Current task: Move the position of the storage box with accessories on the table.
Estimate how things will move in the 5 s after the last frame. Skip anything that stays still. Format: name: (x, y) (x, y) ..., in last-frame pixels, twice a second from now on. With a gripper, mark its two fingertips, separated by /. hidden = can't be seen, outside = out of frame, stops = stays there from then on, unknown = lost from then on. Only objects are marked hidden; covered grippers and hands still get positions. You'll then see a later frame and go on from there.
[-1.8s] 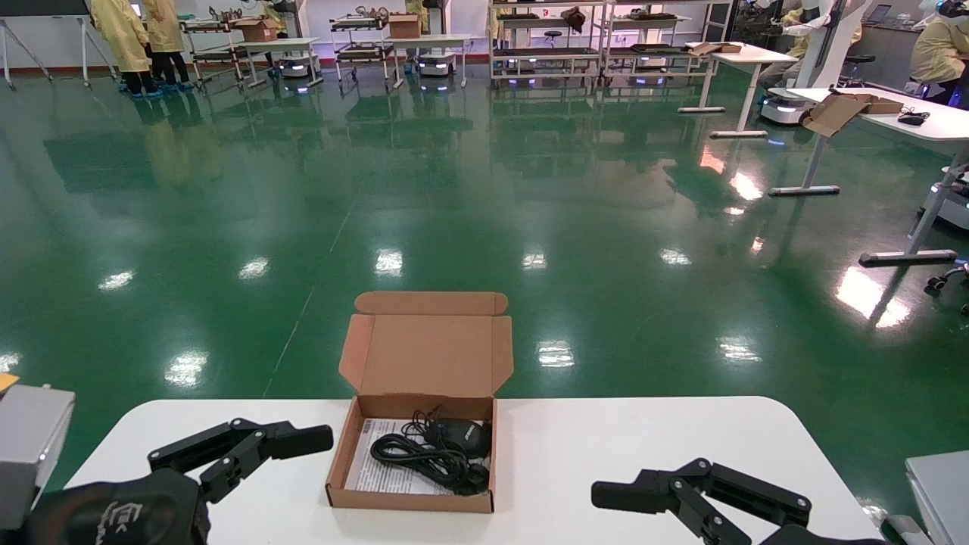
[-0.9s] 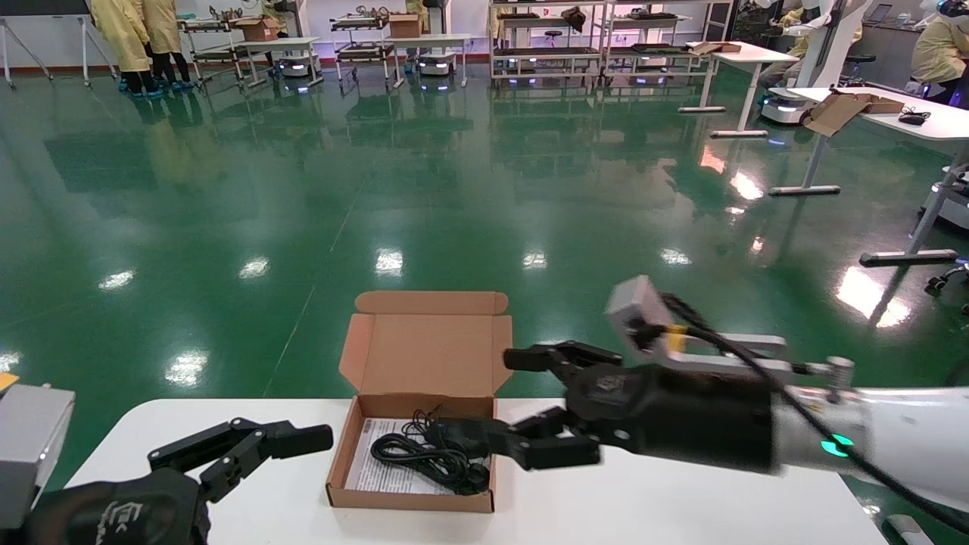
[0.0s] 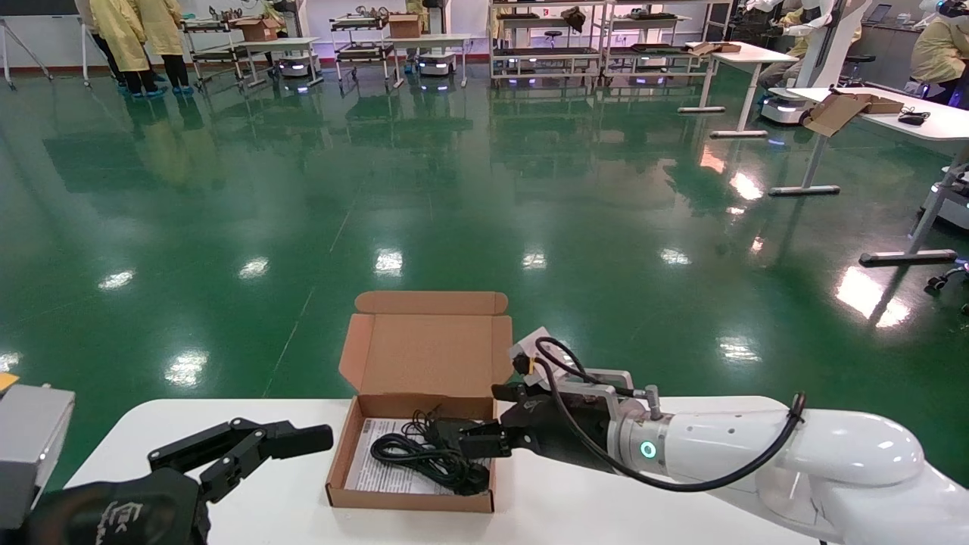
robot's right gripper: (450, 440)/(491, 405) (476, 469)/(517, 436) (476, 464)/(518, 433) (522, 418)/(564, 400) (516, 392)/(560, 391) (490, 405)/(536, 408) (472, 436)/(519, 439) (473, 455)/(521, 459) (475, 460)/(521, 463) (482, 466)/(519, 469) (495, 467)/(511, 468)

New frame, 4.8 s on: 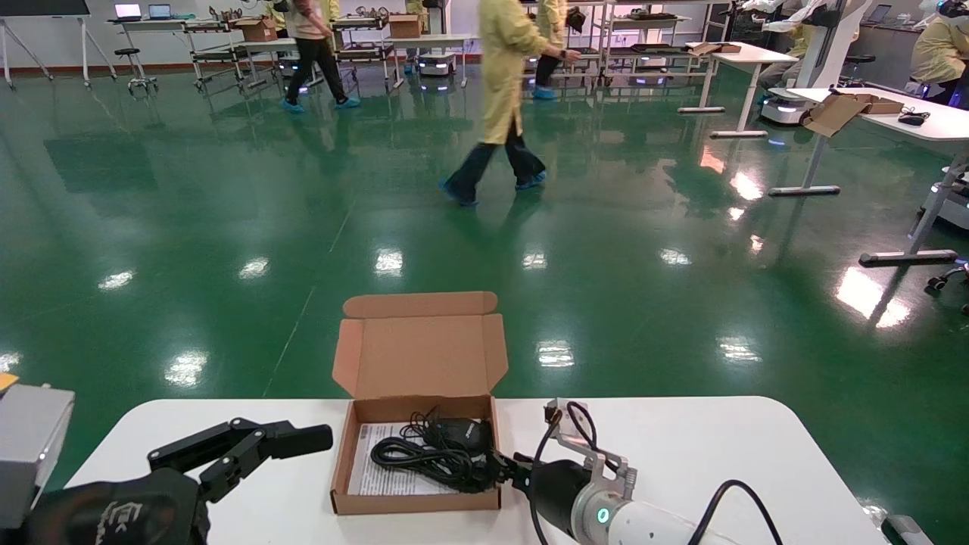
open cardboard box with accessories: (419, 404) (424, 398) (444, 390) (513, 362) (640, 332) (746, 375) (760, 432) (760, 438) stops
robot's right gripper: (490, 466)/(514, 468) (502, 467)/(510, 467) (529, 448)/(532, 448) (602, 398)/(605, 397) (752, 361)/(755, 360) (872, 423)/(876, 422) (870, 480)/(874, 479) (887, 502)/(890, 502) (877, 504)/(881, 504) (868, 492)/(876, 491) (856, 451)/(887, 448)

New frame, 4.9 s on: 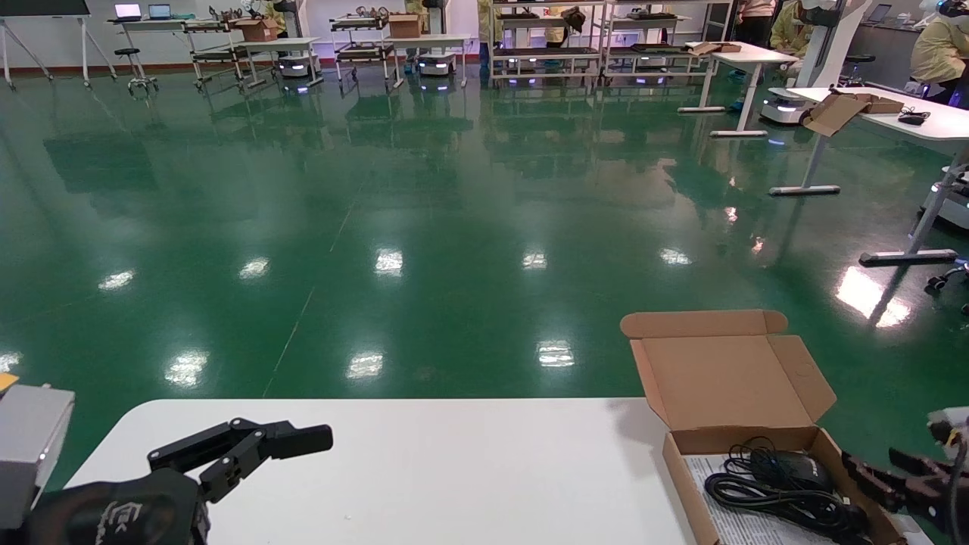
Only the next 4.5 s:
robot's right gripper: (858, 461)/(883, 459) (835, 406)/(888, 405) (782, 344)/(841, 349) (750, 364)/(807, 365) (678, 410)/(726, 394) (621, 469)/(658, 425) outside/(614, 477) outside outside outside

